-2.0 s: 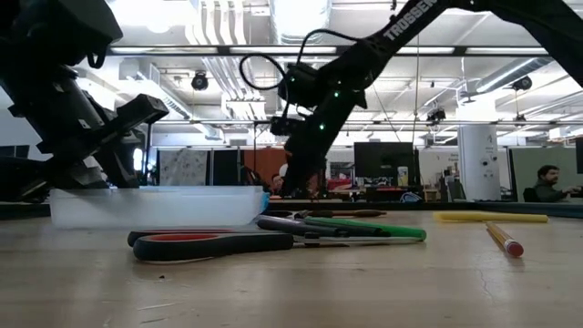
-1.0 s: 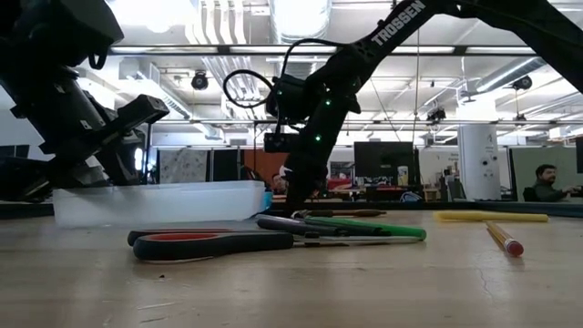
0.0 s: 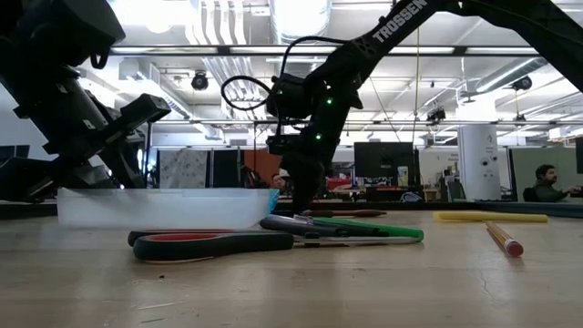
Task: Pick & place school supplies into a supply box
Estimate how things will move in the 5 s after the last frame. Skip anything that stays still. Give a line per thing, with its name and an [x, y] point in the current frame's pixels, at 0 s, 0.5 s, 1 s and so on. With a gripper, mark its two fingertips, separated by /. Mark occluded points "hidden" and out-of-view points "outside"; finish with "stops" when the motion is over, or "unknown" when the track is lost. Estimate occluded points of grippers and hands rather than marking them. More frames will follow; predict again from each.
translucent plastic supply box: [167, 209] [167, 209] [167, 209] [167, 209] [167, 209] [167, 209] [157, 209] [152, 209] [152, 209] [143, 209] [108, 210]
robot's left gripper: [134, 214]/[145, 206] [134, 214]/[145, 206] [135, 213]/[146, 206] [136, 212]/[147, 205] [138, 211]/[149, 204] [138, 212]/[149, 204] [124, 211]/[136, 202] [105, 176]/[118, 168] [164, 163]/[171, 160] [152, 195]/[158, 193] [70, 201]/[75, 202]
robot's right gripper: [296, 217]/[297, 217] [307, 194]/[307, 194] [300, 196]/[302, 197] [287, 192]/[291, 195] [286, 202]/[291, 203] [282, 167]/[287, 175] [294, 160]/[299, 165] [311, 173]/[314, 177] [314, 159]/[317, 163] [334, 164]/[338, 168] [335, 155]/[339, 159]

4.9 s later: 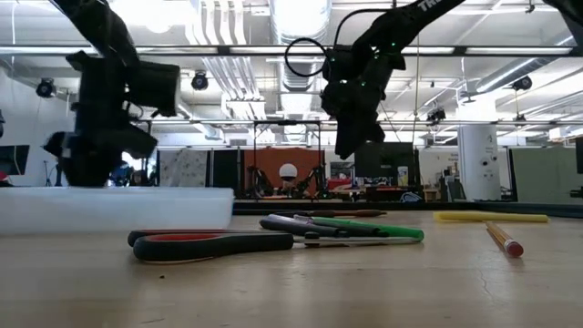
robot's left gripper: [85, 207]/[90, 208] [149, 133]/[155, 128] [190, 78]/[194, 70] [223, 116]/[227, 110] [253, 163]/[253, 162] [247, 183]/[247, 183] [248, 199]/[248, 199] [249, 200]/[249, 200] [239, 211]/[239, 211] [249, 187]/[249, 187] [229, 204]/[229, 204]
robot's right gripper: [336, 154]/[340, 158] [323, 157]/[327, 161] [304, 163]/[309, 170] [333, 153]/[339, 158] [375, 149]/[379, 151] [395, 145]/[399, 148] stops

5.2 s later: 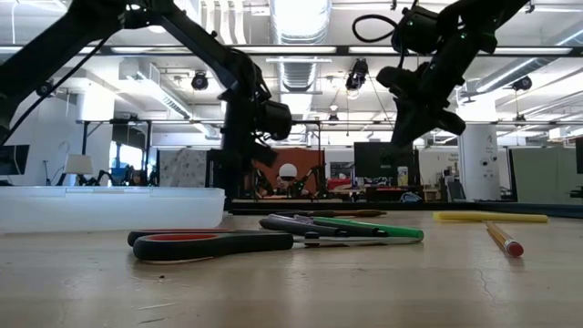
black pen: [263, 212] [266, 213] [274, 214] [279, 215] stops
robot's left gripper: [225, 203]/[225, 203] [225, 214]/[225, 214] [256, 209]/[256, 209] [276, 191]/[276, 191] [275, 195]/[280, 195] [271, 211]/[279, 211] [279, 197]/[286, 195] [271, 162]/[276, 161] [223, 128]/[225, 122] [189, 134]/[189, 124] [186, 186]/[182, 178]
robot's right gripper: [392, 146]/[396, 148] [393, 147]/[396, 149] [395, 148]/[398, 150] [388, 145]/[392, 148] [377, 157]/[392, 167] [376, 154]/[394, 166] [378, 155]/[396, 167] [381, 152]/[394, 165] [385, 144]/[397, 160] [407, 134]/[424, 154] [426, 141]/[442, 159]

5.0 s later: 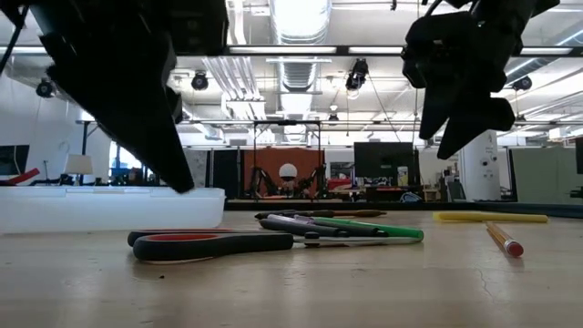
black and red scissors: [260, 244] [258, 242] [259, 242] [247, 162] [157, 122] [88, 176] [83, 212] [87, 221] stops
robot's left gripper: [186, 186]/[182, 178] [192, 227]/[191, 226] [179, 279]/[174, 288] [188, 213]/[185, 212] [113, 101]/[116, 101] [42, 180]/[47, 180] [43, 201]/[55, 202] [107, 121]/[122, 112] [112, 112]/[129, 101] [114, 113]/[130, 104] [120, 112]/[136, 103]
robot's right gripper: [426, 141]/[442, 159] [443, 149]/[453, 163] [452, 152]/[458, 165] [452, 153]/[456, 165] [435, 149]/[437, 161] [408, 150]/[410, 160] [374, 155]/[381, 173] [304, 166]/[297, 168] [277, 195]/[269, 190] [285, 221]/[275, 216] [284, 222]/[280, 220]

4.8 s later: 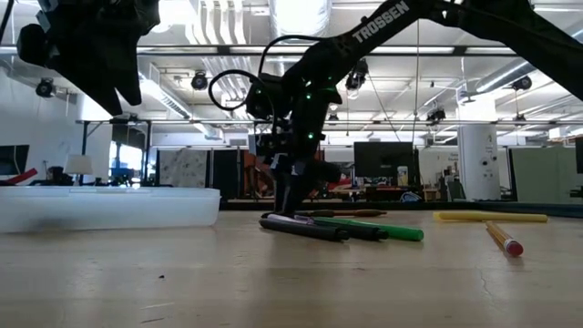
translucent plastic supply box: [103, 210] [103, 210] [103, 210] [103, 210] [121, 209] [131, 209] stops
black and red scissors: [87, 221] [87, 221] [87, 221] [87, 221] [108, 221] [120, 220] stops
black pen: [283, 215] [274, 215] [258, 156] [179, 109] hidden hidden hidden hidden hidden hidden hidden
dark slim pen: [297, 214] [297, 214] [297, 214] [297, 214] [297, 214] [297, 214] [297, 214] [296, 214] [286, 193] [267, 150] hidden
brown pen: [348, 213] [348, 213] [348, 213] [348, 213] [348, 213] [348, 213] [348, 213] [348, 213] [374, 215] [425, 219] [424, 219]
robot's left gripper: [120, 112]/[135, 103] [120, 112]/[136, 103] [115, 113]/[131, 105] [52, 68]/[67, 53] [47, 58]/[62, 41] [55, 61]/[69, 46] [57, 69]/[71, 54] [57, 77]/[73, 63] [62, 77]/[78, 63] [63, 77]/[79, 63] [67, 57]/[82, 41]
robot's right gripper: [285, 222]/[279, 218] [279, 220]/[278, 219] [262, 145]/[262, 145] [178, 104]/[178, 105] [142, 171]/[143, 172] [175, 148]/[182, 157] [281, 206]/[277, 205] [288, 222]/[283, 217] [299, 234]/[298, 233] [241, 115]/[241, 116] [148, 127]/[149, 129]

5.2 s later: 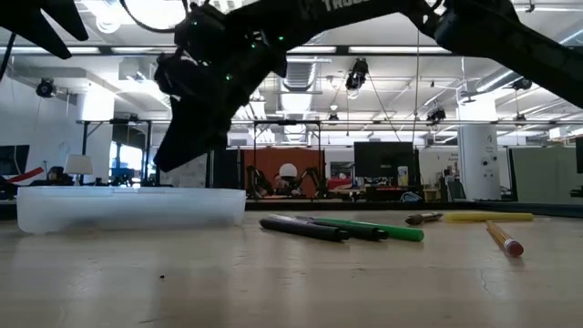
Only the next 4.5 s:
brown pen: [424, 219] [424, 219] [424, 219] [424, 219] [424, 219] [435, 219] [299, 159] [192, 155] hidden hidden
yellow marker: [489, 217] [489, 217] [489, 217] [489, 217] [489, 217] [505, 218] [497, 218] [490, 217] stops
robot's left gripper: [67, 54]/[82, 38] [71, 56]/[85, 43] [77, 65]/[89, 54] [78, 68]/[91, 56] [80, 69]/[94, 56] [83, 70]/[98, 58] [83, 71]/[97, 58] [60, 63]/[74, 49] [65, 71]/[75, 57] [213, 91]/[210, 77]
robot's right gripper: [156, 151]/[160, 157] [249, 130]/[246, 137] [349, 128]/[341, 128] [451, 201]/[424, 197] [444, 234]/[416, 226] [438, 237]/[436, 237] [288, 117]/[288, 118] [180, 147]/[180, 148] [220, 129]/[221, 136] [335, 109]/[333, 113]

